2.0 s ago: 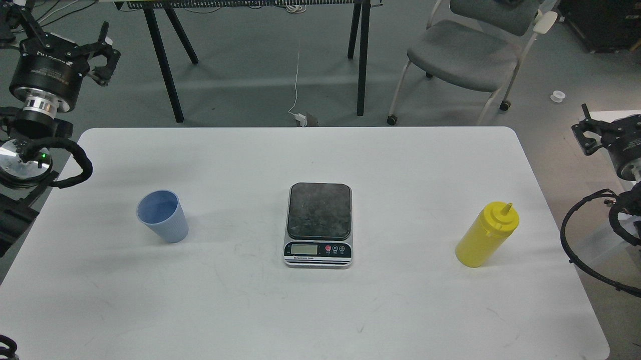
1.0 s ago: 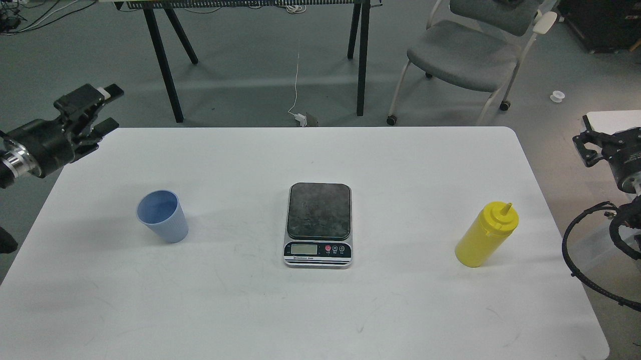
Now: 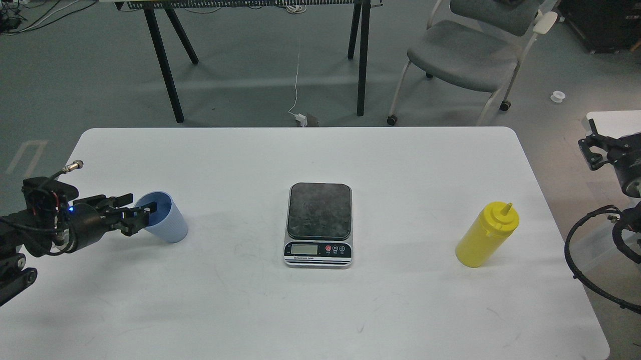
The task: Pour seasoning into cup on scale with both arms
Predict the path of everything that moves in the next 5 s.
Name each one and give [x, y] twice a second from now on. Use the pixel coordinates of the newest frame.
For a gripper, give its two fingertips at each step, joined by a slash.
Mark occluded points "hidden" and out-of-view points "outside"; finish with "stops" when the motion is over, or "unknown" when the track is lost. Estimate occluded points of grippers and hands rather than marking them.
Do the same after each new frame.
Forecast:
blue plastic cup: [161, 217] [221, 207] [280, 197] [328, 198] [323, 197] [318, 196] stops
robot's left gripper: [151, 204]/[141, 200] [152, 184]/[152, 184] [227, 142]/[227, 142] [324, 175]/[324, 175] [315, 174]/[311, 171] [323, 174]/[302, 155] [305, 39]/[283, 59] outside outside outside outside
robot's right gripper: outside/[596, 118] outside/[600, 119] outside/[630, 130] outside outside outside outside/[637, 158] [638, 208]/[582, 227] [533, 255]/[487, 269] [511, 237]/[467, 248] [516, 218]/[476, 226]

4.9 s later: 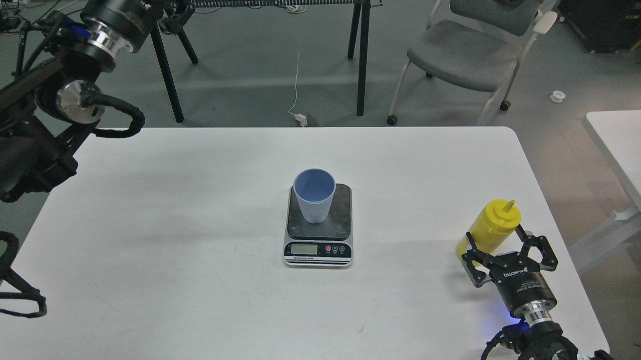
yellow squeeze bottle: [489, 231] [493, 206] [469, 115] [394, 32] [314, 70] [306, 88] [333, 78] [450, 84] [470, 147] [476, 202] [480, 214]
robot's left gripper: outside outside outside [74, 15]/[129, 46] [73, 26]/[127, 56] [72, 26]/[127, 56] [71, 22]/[126, 53] outside/[115, 35] [68, 2]/[123, 37] outside/[128, 20] outside/[132, 22]
robot's right gripper: [514, 221]/[473, 230] [502, 190]/[482, 194] [473, 73]/[455, 89] [352, 32]/[356, 45] [282, 97]/[295, 90] [287, 114]/[299, 105] [317, 75]/[328, 78] [452, 49]/[441, 68] [485, 115]/[467, 124] [484, 186]/[465, 190] [501, 204]/[459, 213]

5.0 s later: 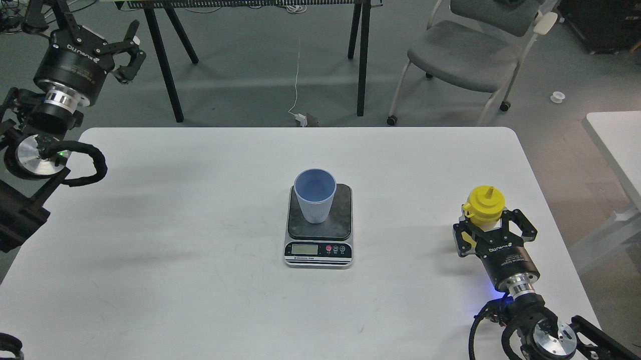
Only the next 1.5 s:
robot's left gripper: outside/[132, 22] outside/[132, 21] outside/[122, 29] [48, 32]/[106, 61]
robot's right gripper: [502, 205]/[460, 214] [526, 228]/[481, 238] [620, 212]/[568, 231] outside/[627, 65]

